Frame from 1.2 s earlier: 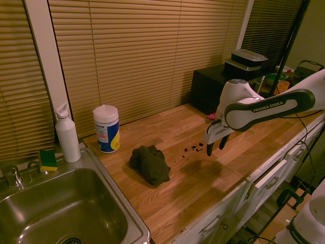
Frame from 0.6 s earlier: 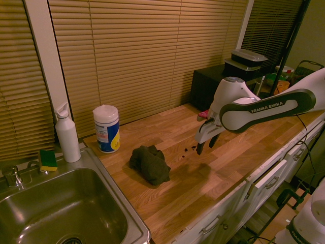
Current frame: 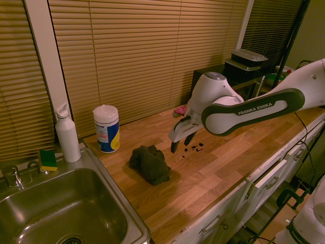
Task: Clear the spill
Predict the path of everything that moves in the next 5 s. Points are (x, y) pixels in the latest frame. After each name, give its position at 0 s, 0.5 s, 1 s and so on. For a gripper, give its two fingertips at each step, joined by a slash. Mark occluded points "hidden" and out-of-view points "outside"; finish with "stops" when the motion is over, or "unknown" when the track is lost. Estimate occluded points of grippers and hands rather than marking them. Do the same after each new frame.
dark green cloth: (151, 164) (151, 164) (151, 164) (151, 164) (152, 165) (156, 163) (164, 161) (174, 155) (187, 148) (199, 141) (204, 139)
gripper: (185, 143)/(173, 150) (161, 146)/(147, 153) (154, 152)/(140, 160) (155, 153)/(141, 160) (152, 156)/(145, 160) (153, 156)/(151, 157) (164, 153)/(162, 154) (175, 148)/(174, 148) (192, 141)/(191, 141) (203, 136)/(201, 137) (208, 134)/(207, 134)

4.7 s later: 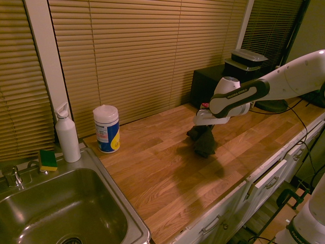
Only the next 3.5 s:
dark green cloth: (202, 140) (204, 139) (197, 145) (187, 152) (178, 158) (171, 160) (163, 162) (159, 164)
gripper: (206, 135)/(204, 135) (207, 135)/(205, 135) (196, 139)/(195, 139) (185, 146)/(183, 146) (171, 154)/(169, 155) (158, 158)/(156, 159) (154, 160)/(152, 161) (152, 155)/(149, 157)

